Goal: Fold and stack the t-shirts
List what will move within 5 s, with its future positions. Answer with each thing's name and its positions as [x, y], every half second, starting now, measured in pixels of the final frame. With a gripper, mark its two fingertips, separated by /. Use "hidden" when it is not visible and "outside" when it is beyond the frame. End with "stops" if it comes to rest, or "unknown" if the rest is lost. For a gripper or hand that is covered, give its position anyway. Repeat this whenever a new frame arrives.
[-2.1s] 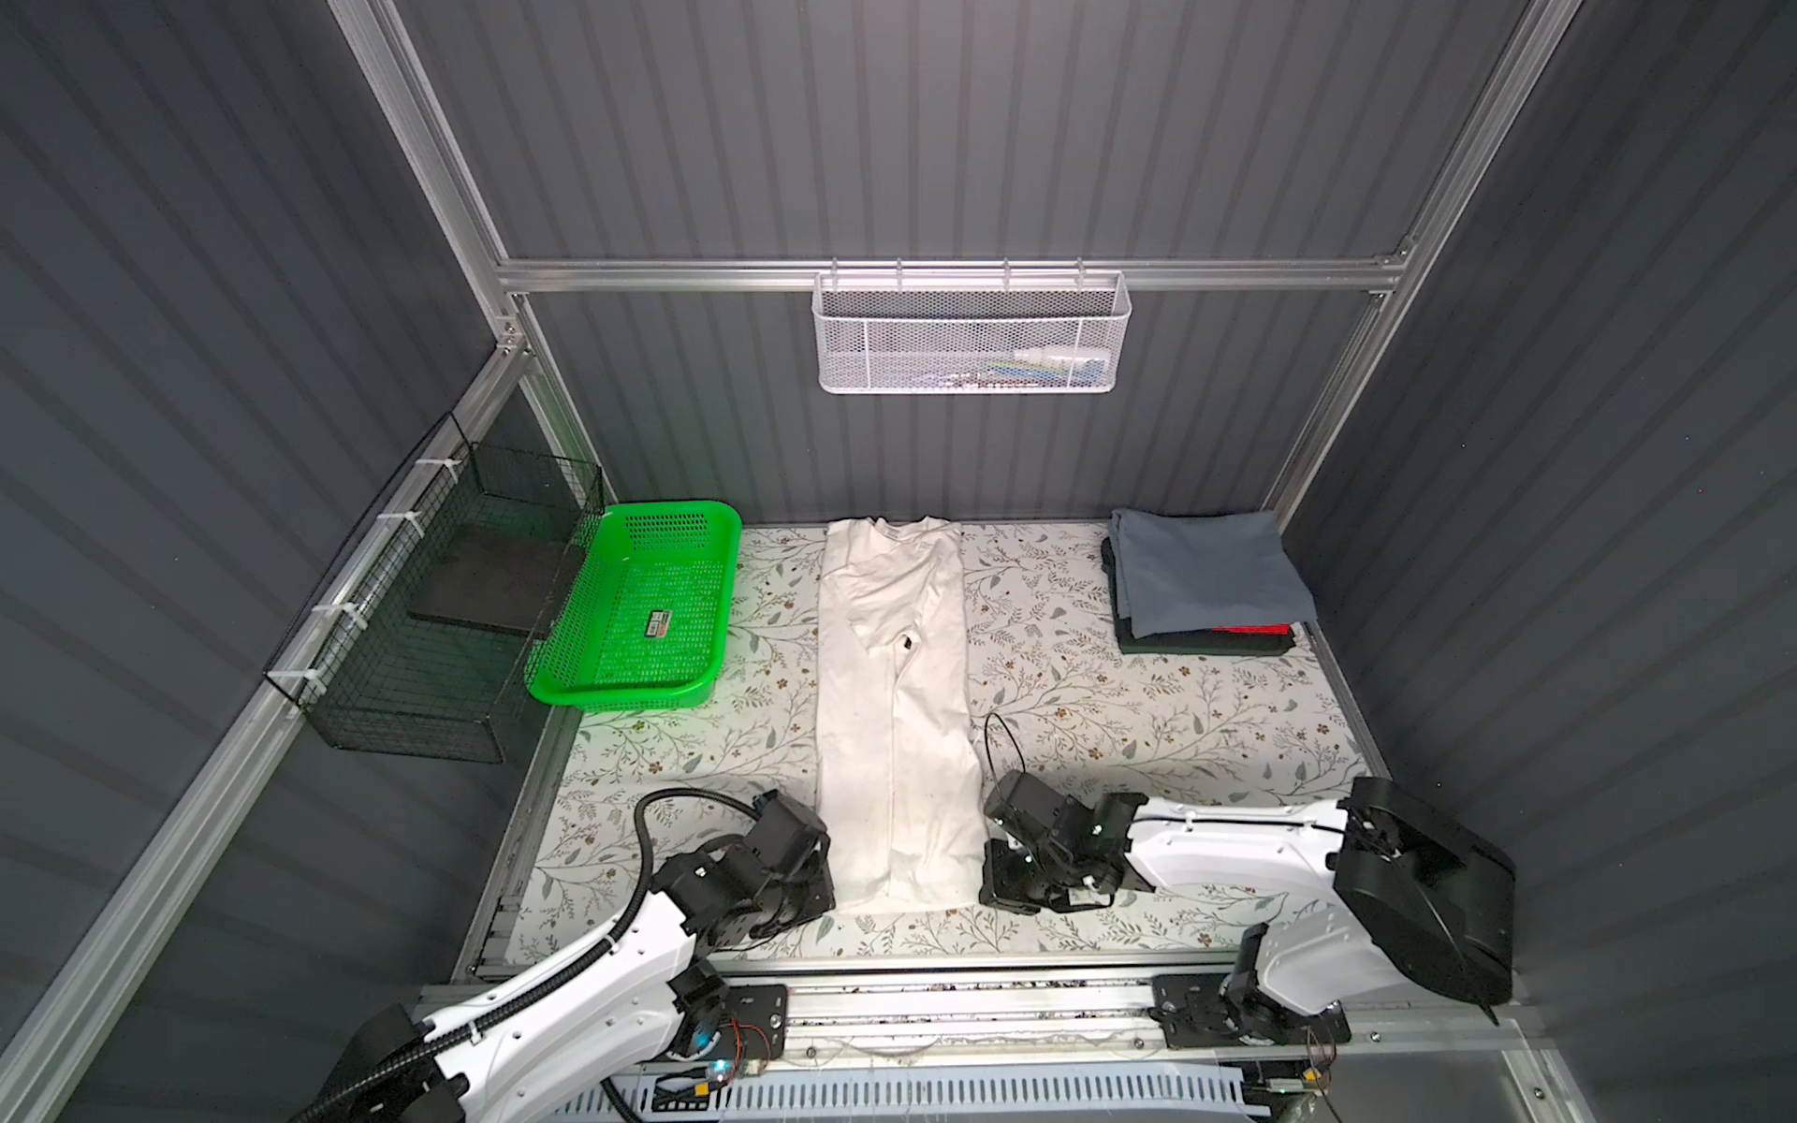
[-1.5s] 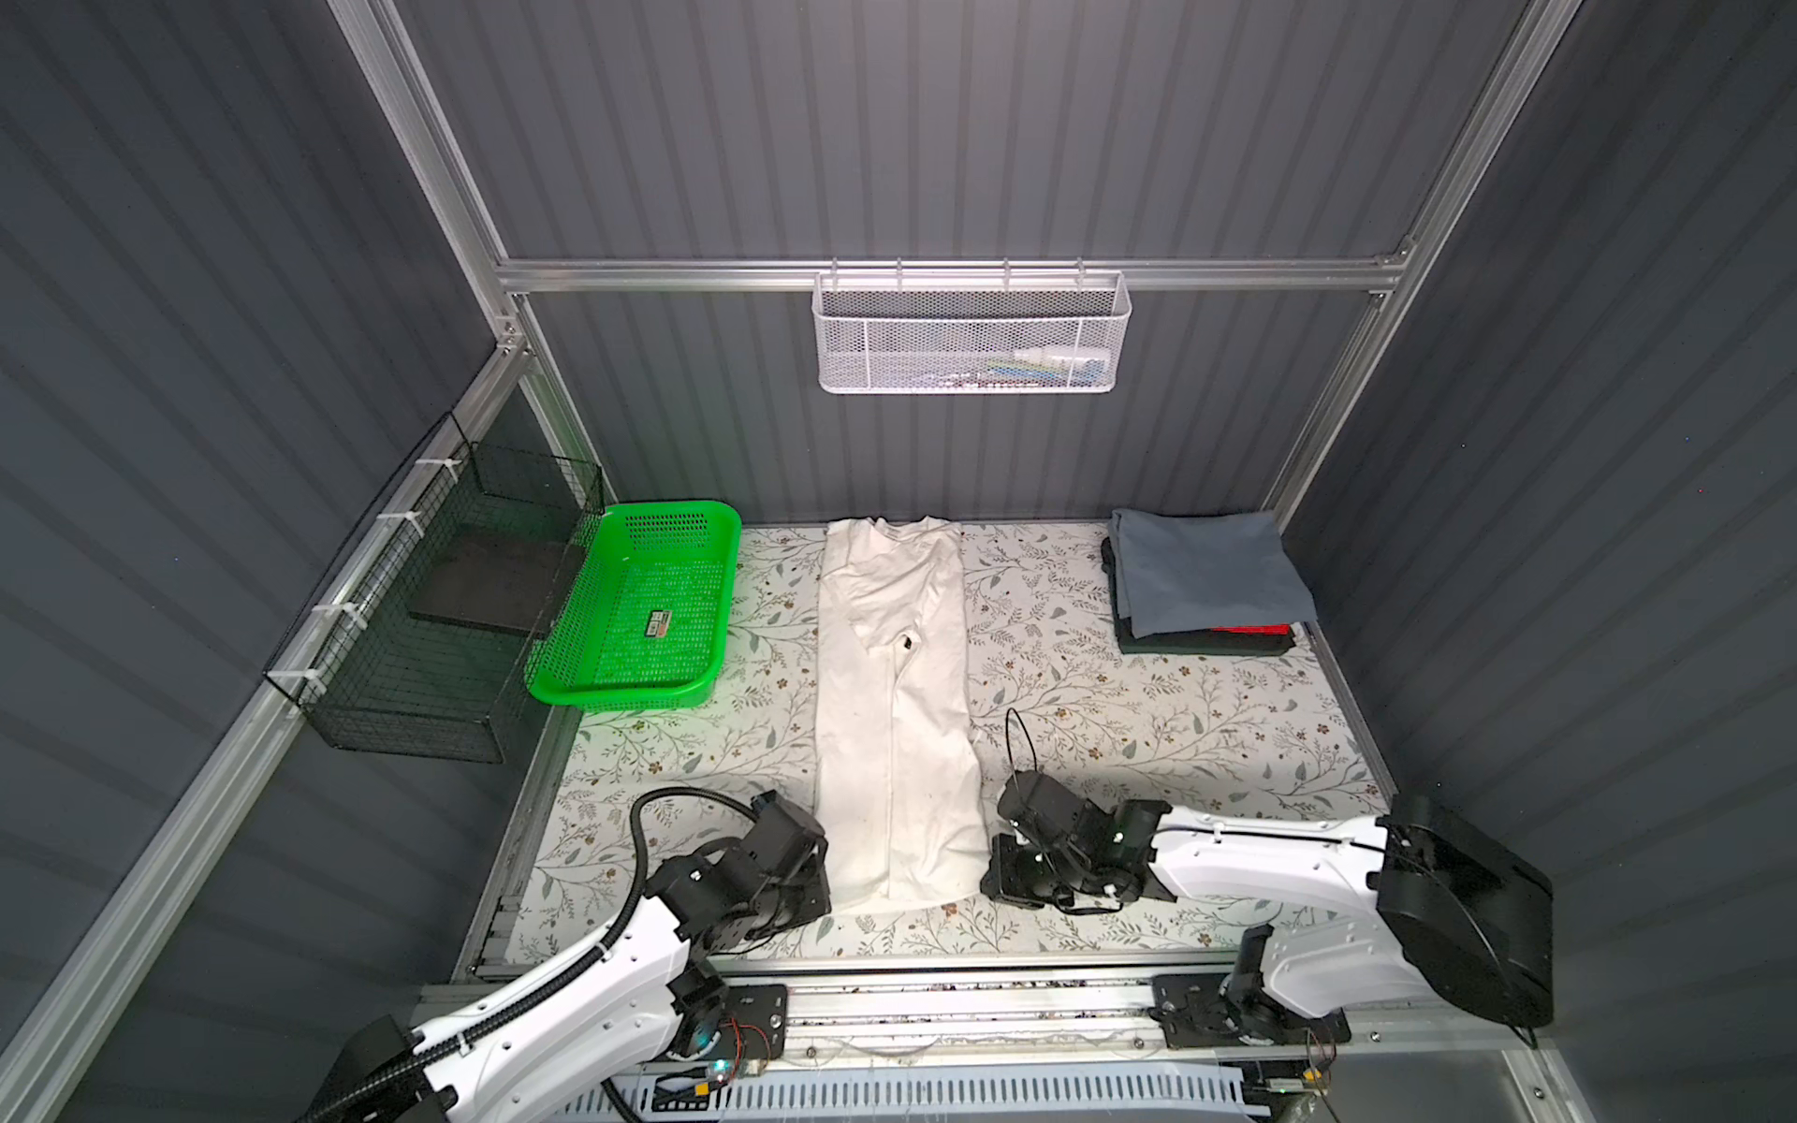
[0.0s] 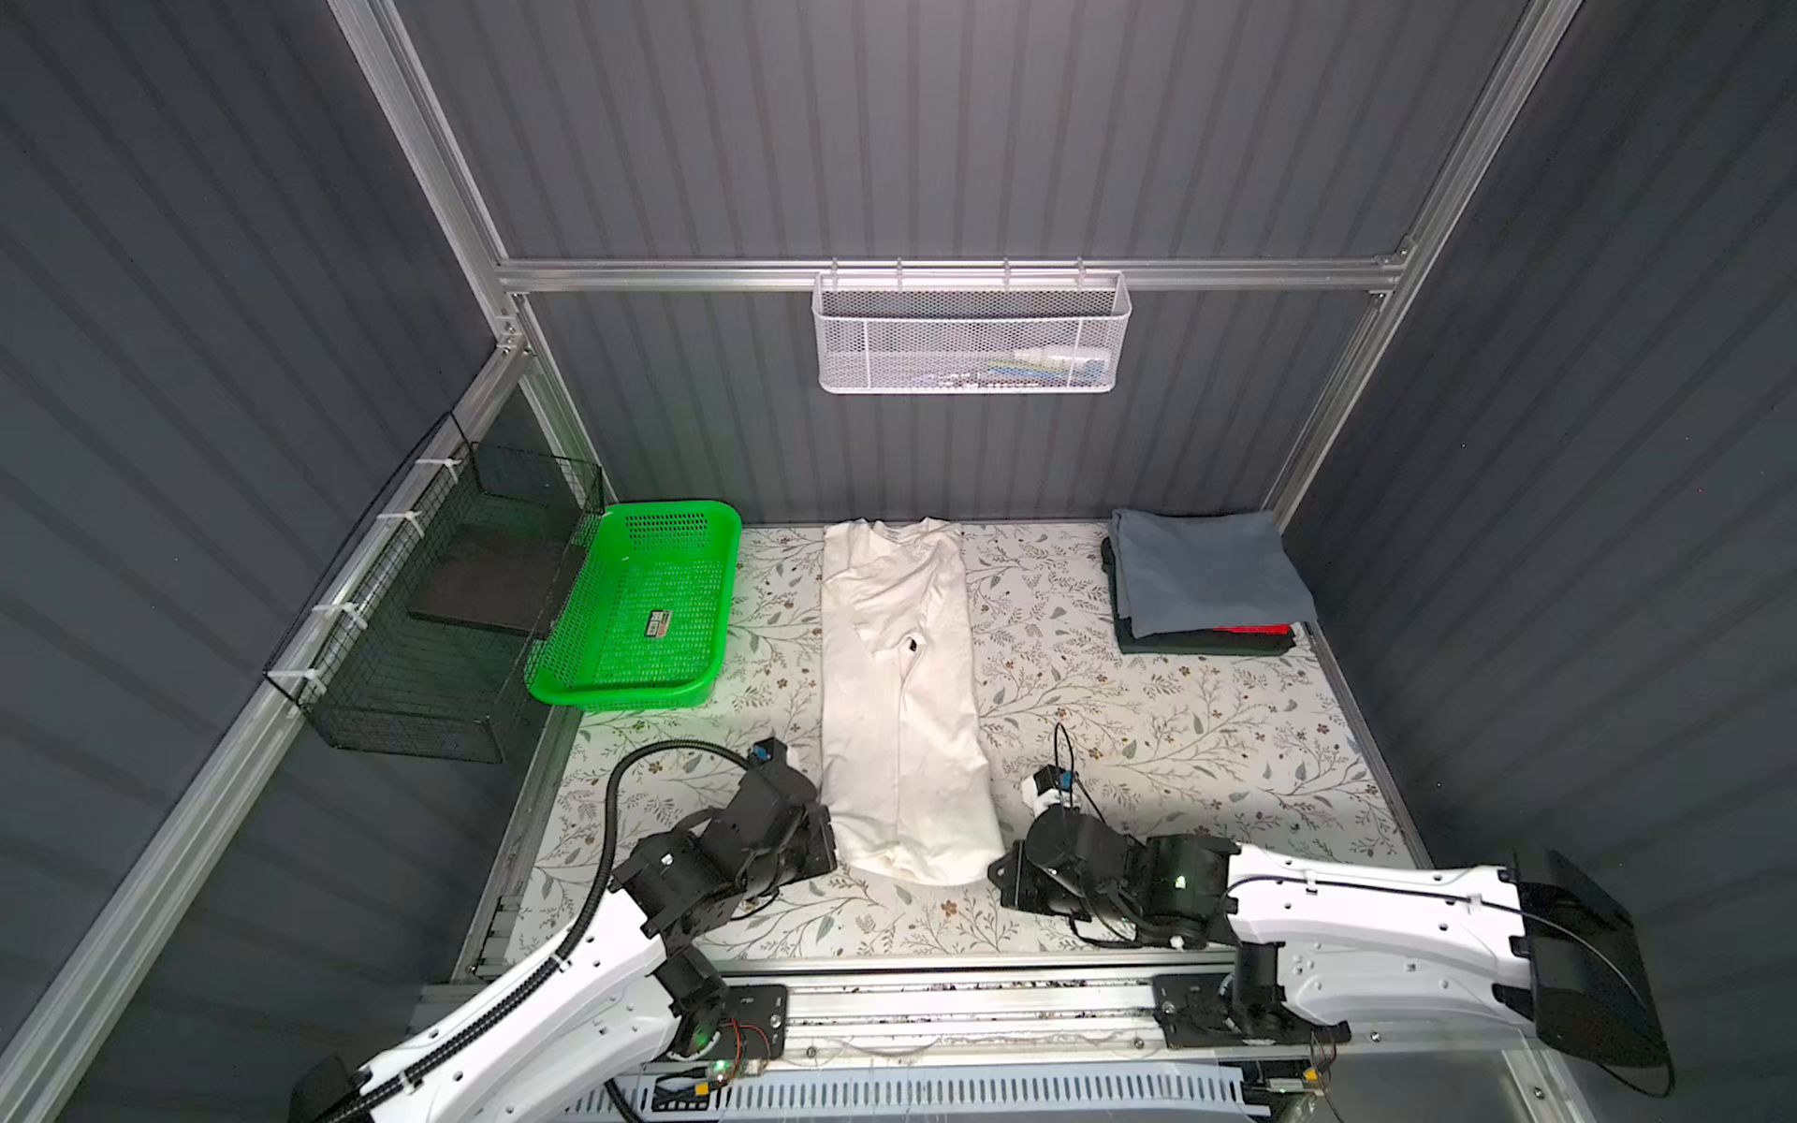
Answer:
white t-shirt: [904, 707] [902, 676] [901, 659] [899, 657] [898, 652] stops
robot's left gripper: [827, 832]/[828, 832] [834, 787]/[835, 787] [828, 731]/[829, 731] [825, 706]/[826, 706] [824, 694]/[825, 694] [827, 672]/[827, 672] [829, 664]/[830, 664] [788, 650]/[850, 632] [766, 683]/[833, 664] [758, 741]/[826, 720] [761, 781]/[827, 757]
robot's right gripper: [991, 873]/[991, 873] [1005, 826]/[1005, 826] [991, 757]/[991, 757] [976, 724]/[976, 724] [974, 702]/[974, 702] [972, 681]/[972, 681] [970, 676]/[970, 676] [961, 658]/[995, 672] [998, 706]/[1051, 729] [1023, 752]/[1074, 782] [1006, 758]/[1053, 791]

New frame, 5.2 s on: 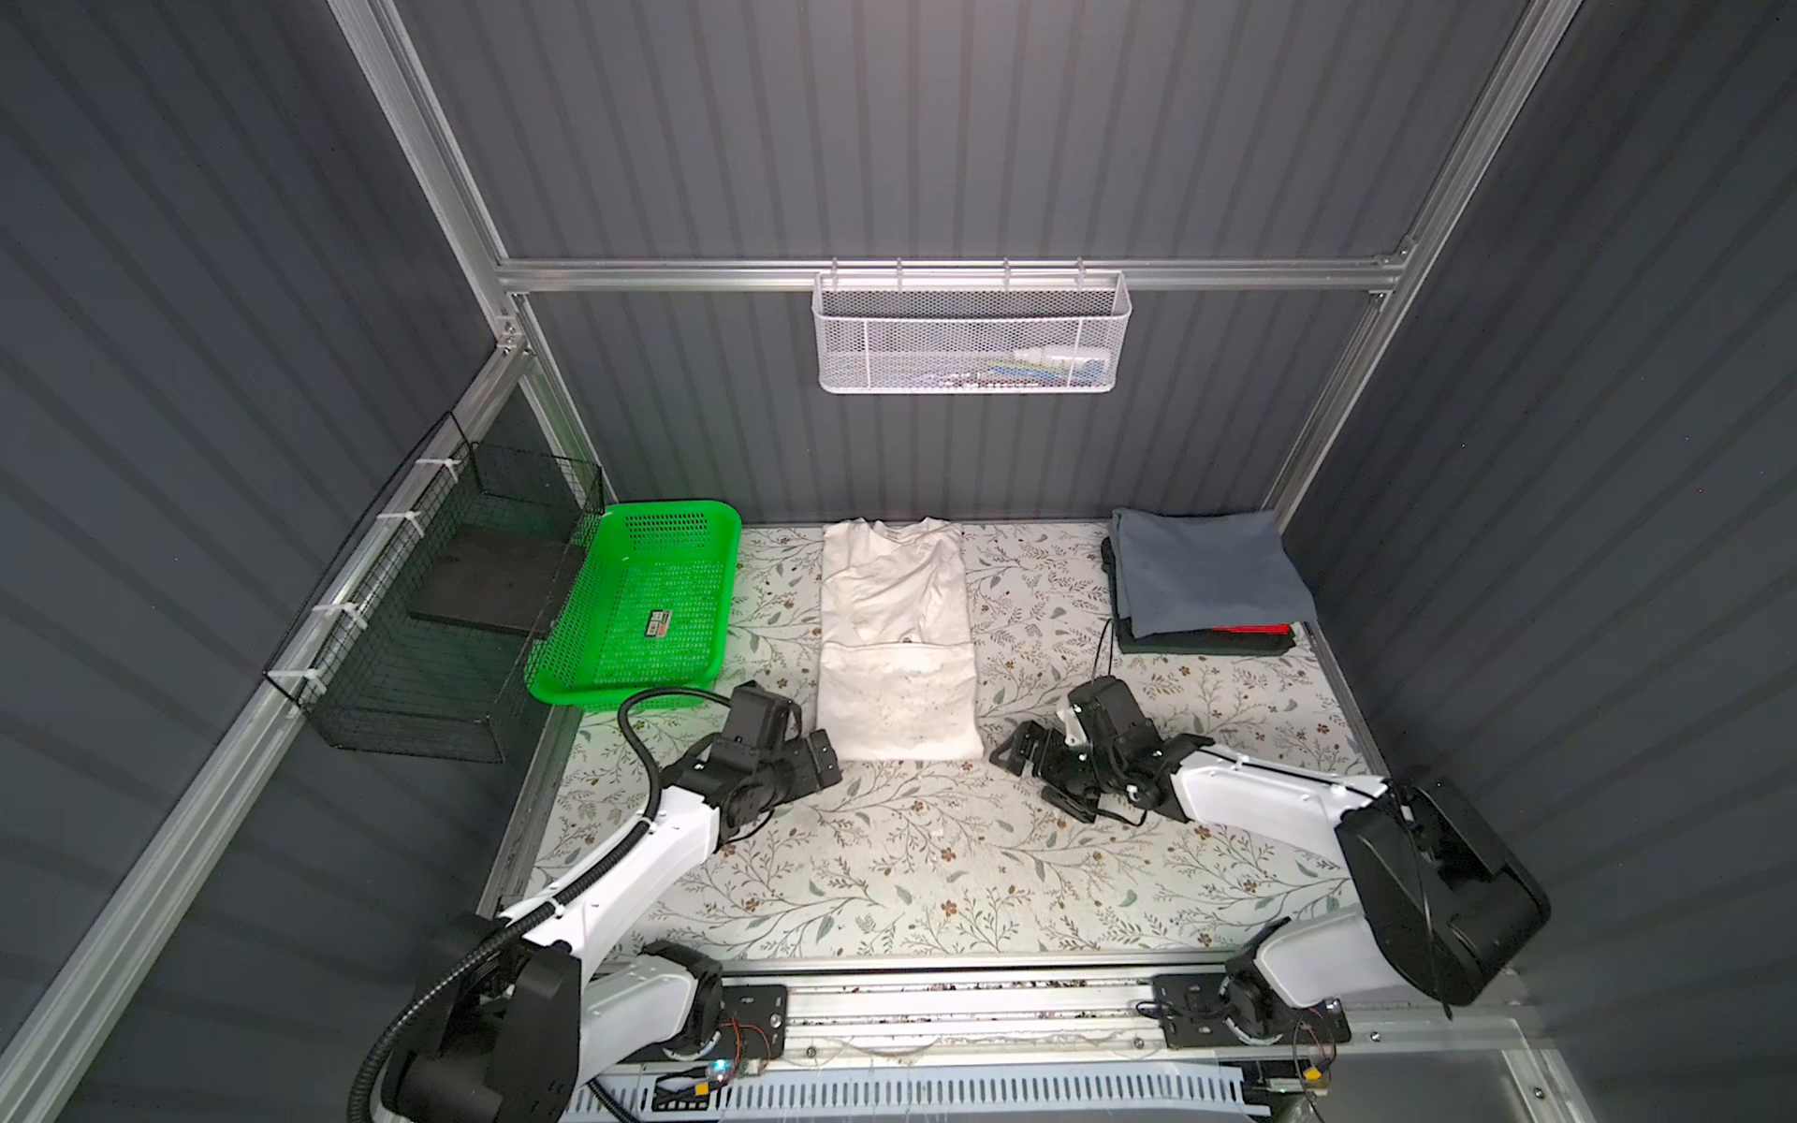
white t-shirt: [896, 643] [896, 643] [896, 643] [896, 643] [896, 643] [896, 643] [901, 643] [907, 659] [908, 672] [913, 691] [915, 714]
robot's left gripper: [767, 782]/[830, 757] [786, 788]/[839, 761] [803, 783]/[846, 759] [807, 771]/[845, 749] [822, 750]/[847, 734] [835, 743]/[841, 740] [844, 740]/[846, 739] [835, 764]/[837, 763] [832, 763]/[835, 762] [839, 773]/[841, 772] [834, 797]/[837, 796]
robot's right gripper: [993, 759]/[1040, 792] [956, 740]/[996, 770] [954, 738]/[983, 760] [954, 736]/[976, 753] [953, 734]/[972, 750] [967, 744]/[976, 751] [979, 748]/[979, 748] [993, 746]/[994, 747] [999, 744]/[1000, 745] [1009, 777]/[1010, 777] [1012, 794]/[1012, 795]

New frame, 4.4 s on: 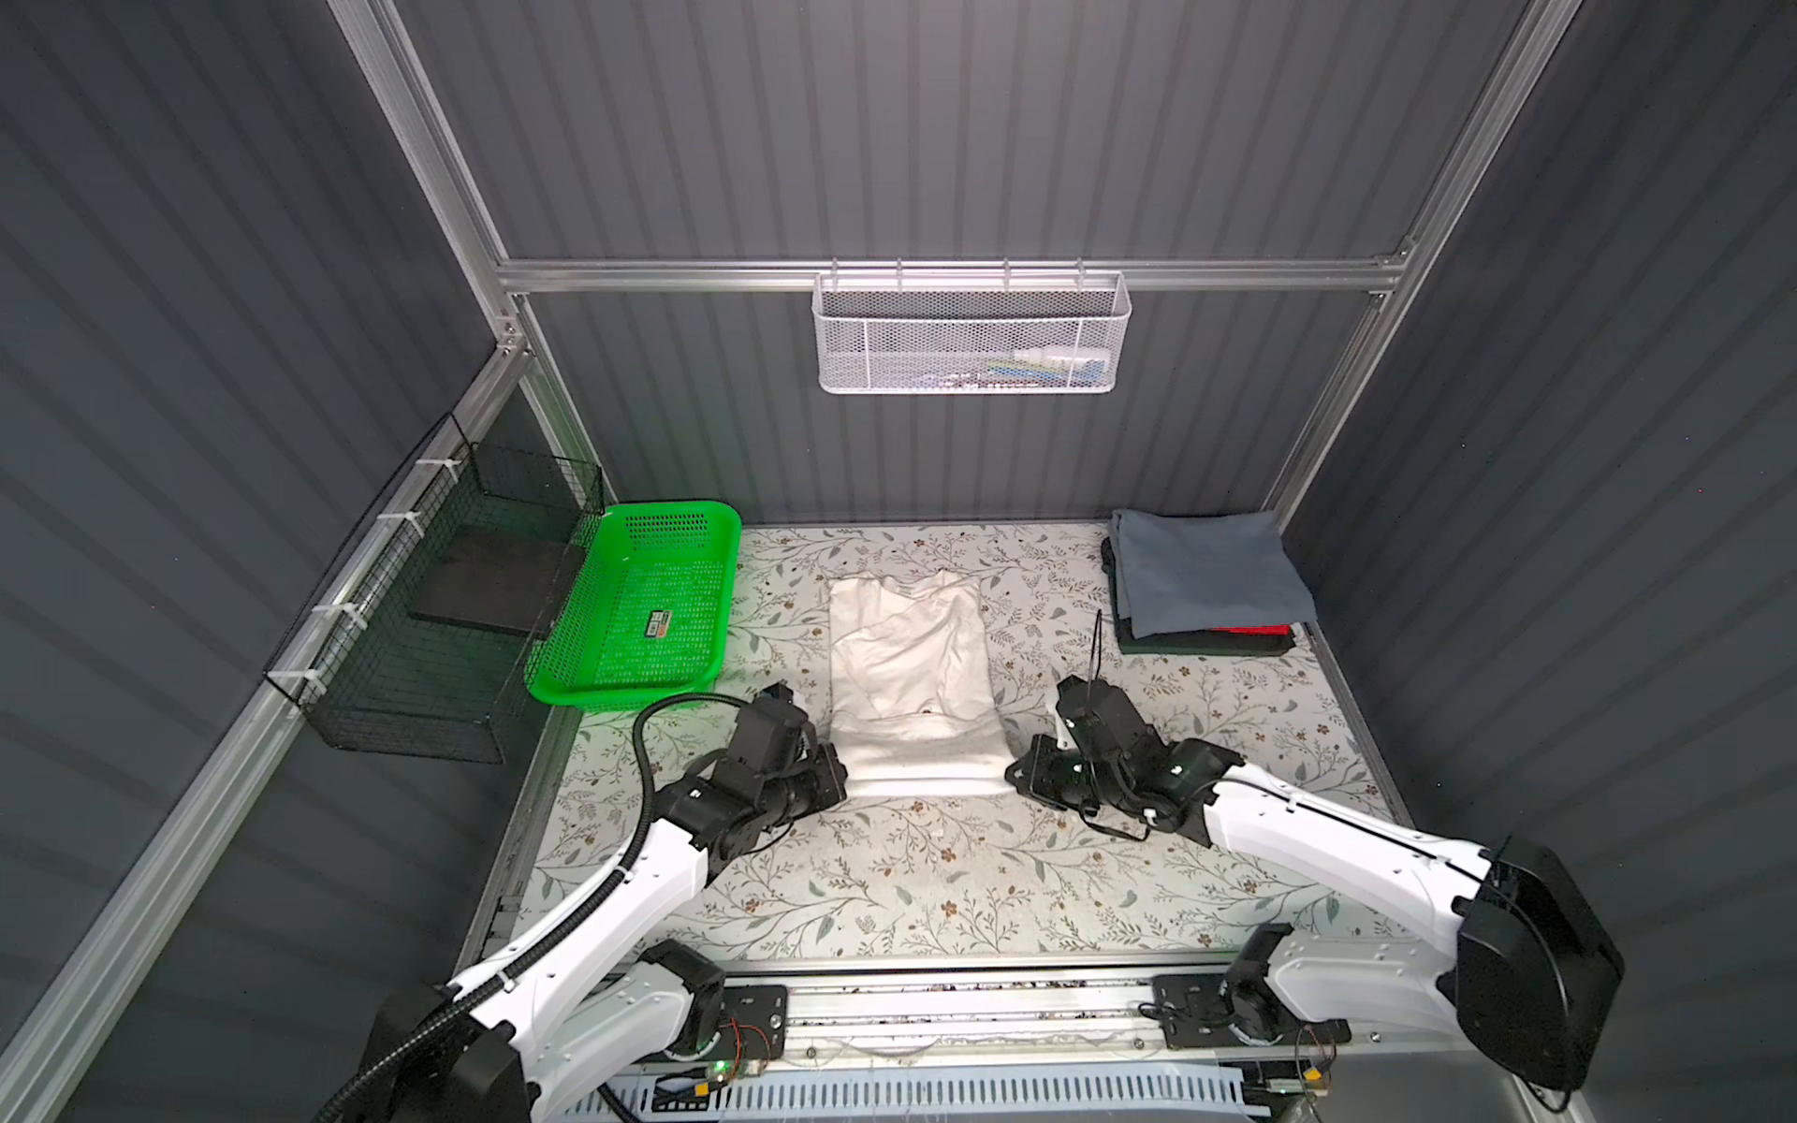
robot's left gripper: [838, 770]/[841, 770] [836, 794]/[838, 793] [834, 786]/[837, 785] [837, 756]/[840, 755] [842, 727]/[845, 727] [847, 701]/[850, 700] [847, 680]/[850, 679] [851, 677]/[853, 676] [852, 664]/[854, 663] [811, 654]/[865, 643] [807, 675]/[853, 667]
robot's right gripper: [1009, 773]/[1010, 773] [1012, 793]/[1012, 793] [1015, 796]/[1016, 796] [1018, 758]/[1018, 759] [1023, 733]/[1024, 734] [1016, 693]/[1017, 693] [1009, 679]/[1009, 679] [1002, 674]/[1003, 675] [993, 661]/[1001, 666] [992, 648]/[1033, 671] [990, 687]/[1021, 697]

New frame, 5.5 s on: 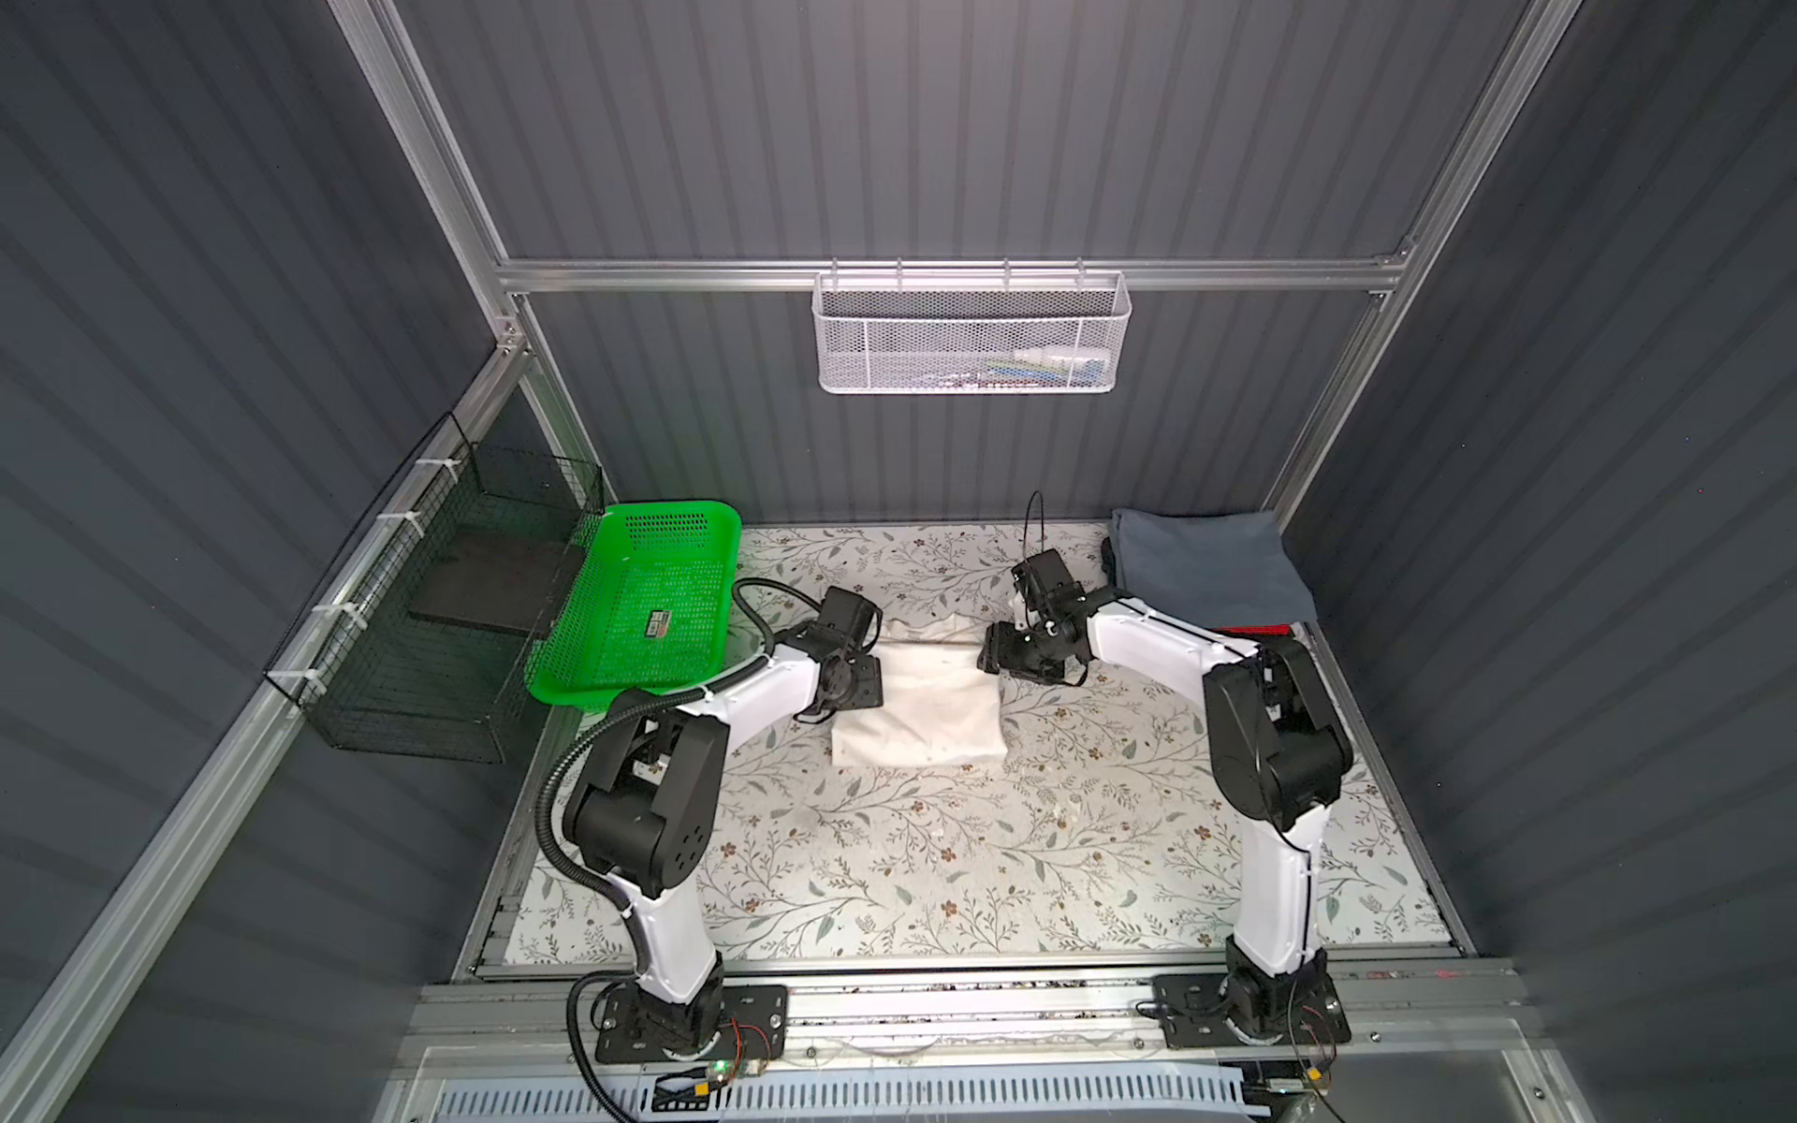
robot's left gripper: [826, 692]/[869, 688] [821, 698]/[863, 695] [809, 722]/[853, 718] [787, 732]/[841, 724] [800, 777]/[842, 764] [814, 766]/[847, 753] [829, 760]/[857, 751] [838, 757]/[850, 753] [835, 768]/[838, 768] [793, 774]/[820, 768] [769, 770]/[834, 754]

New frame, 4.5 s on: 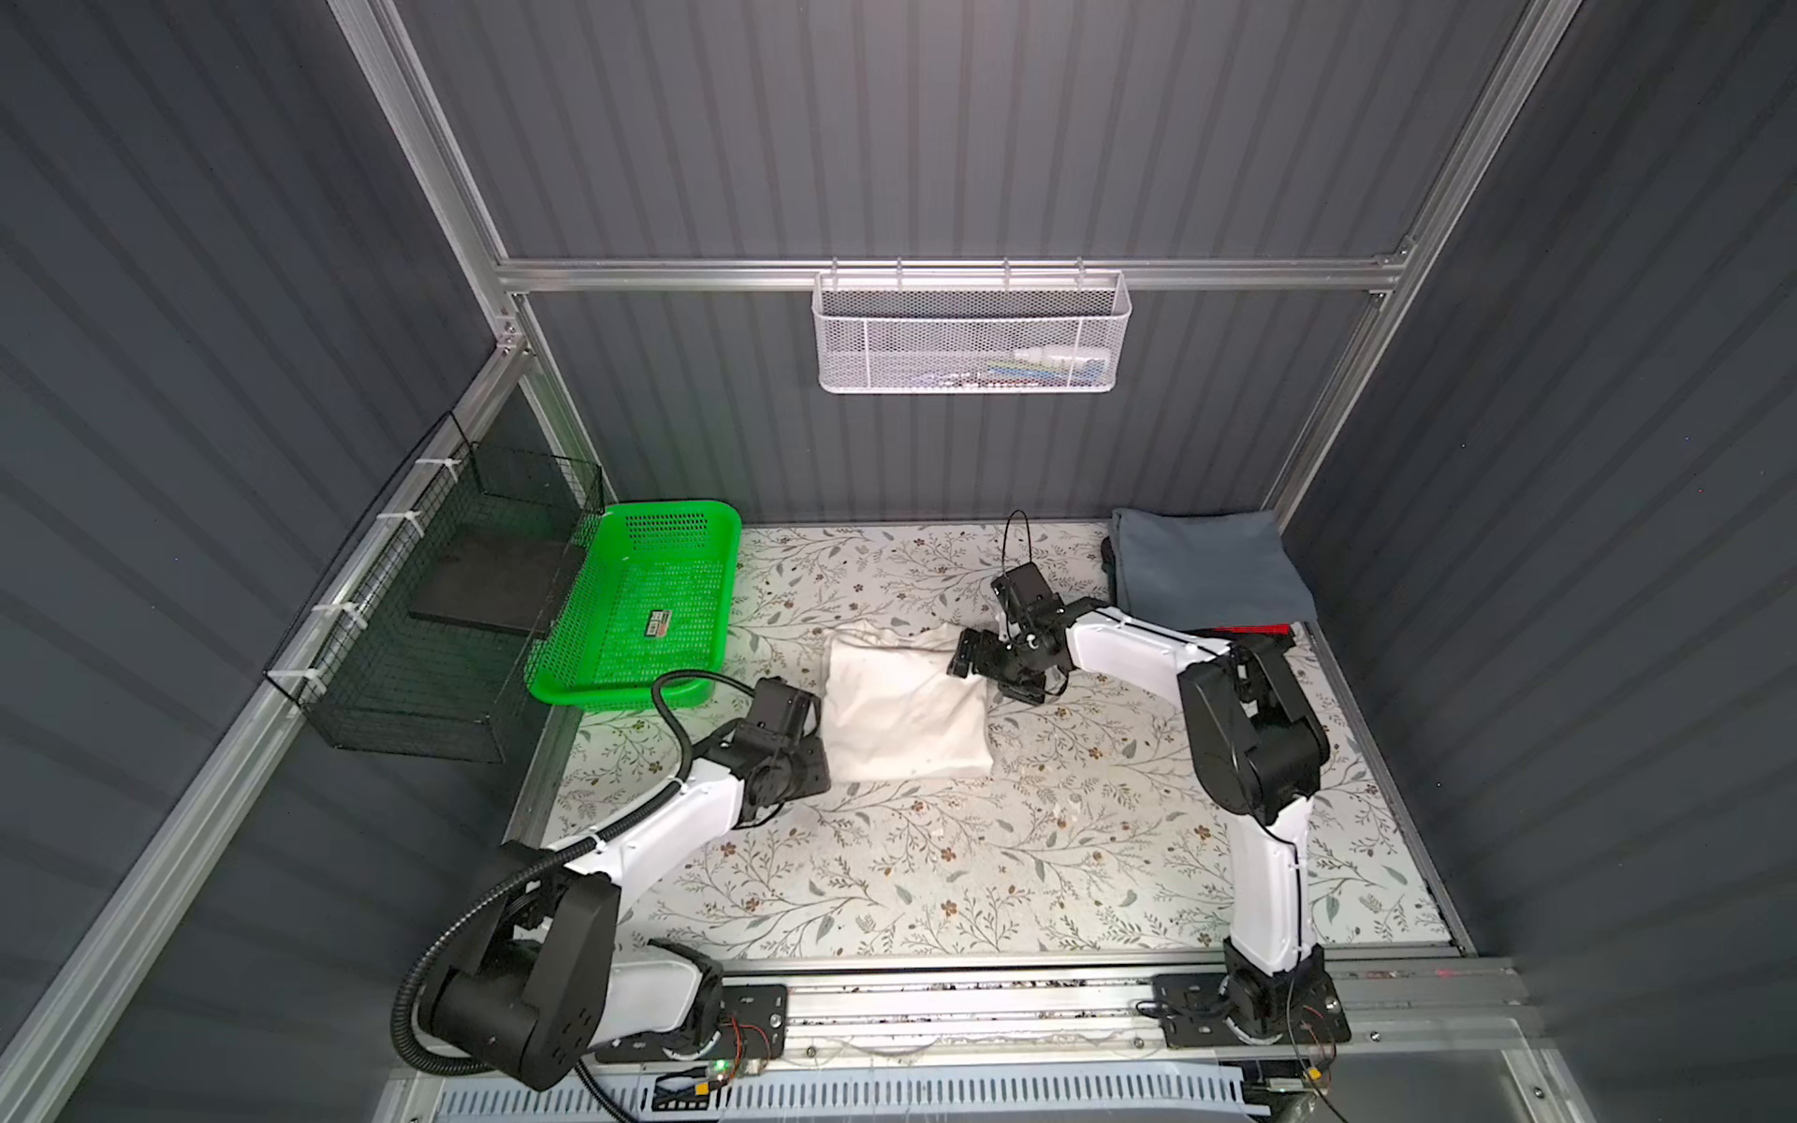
white t-shirt: [907, 707] [907, 707] [907, 707] [907, 707] [907, 705] [949, 691] [999, 672] [1061, 646] [1112, 627] [1150, 584] [1169, 541]
robot's left gripper: [791, 774]/[819, 768] [769, 767]/[836, 751] stops
robot's right gripper: [948, 671]/[999, 690] [969, 674]/[1017, 703] [967, 676]/[997, 694] [962, 665]/[979, 675] [971, 669]/[972, 670] [987, 618]/[989, 619] [1027, 599]/[1029, 600] [1074, 575]/[1076, 575] [1129, 551]/[1131, 551] [1173, 501]/[1175, 501] [1200, 462]/[1201, 463]

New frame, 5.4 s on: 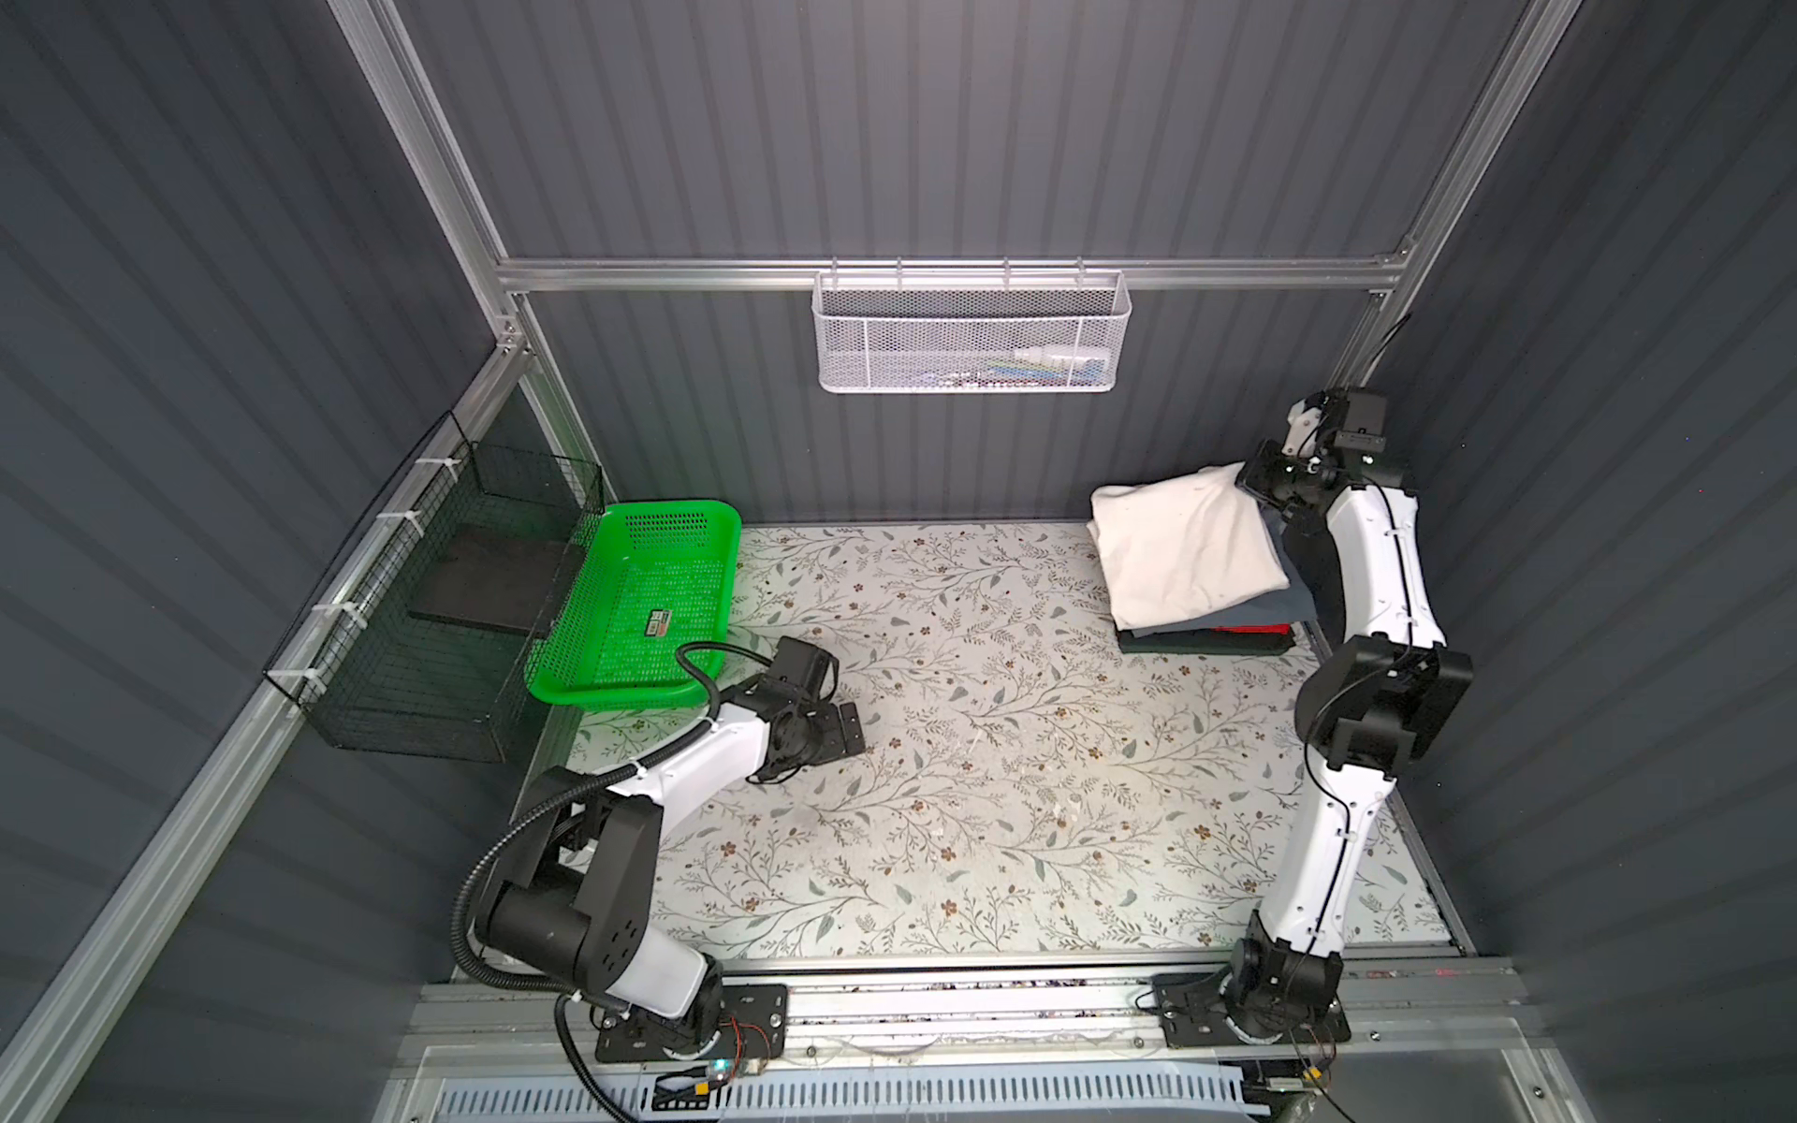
robot's left gripper: [789, 756]/[853, 738] [795, 754]/[858, 736] [793, 739]/[857, 720] [787, 718]/[851, 698] [793, 725]/[857, 706] [777, 717]/[842, 700] [732, 703]/[801, 686] [672, 725]/[743, 703] [694, 726]/[762, 718] [687, 684]/[755, 678] [696, 685]/[761, 681]
robot's right gripper: [1237, 474]/[1239, 475] [1247, 474]/[1261, 484] [1235, 493]/[1281, 529] [1243, 519]/[1290, 557] [1258, 568]/[1299, 604] [1257, 608]/[1301, 654] [1275, 661]/[1323, 712] [1240, 696]/[1296, 735] [1232, 681]/[1296, 711] [1214, 682]/[1283, 705] [1191, 676]/[1265, 691]

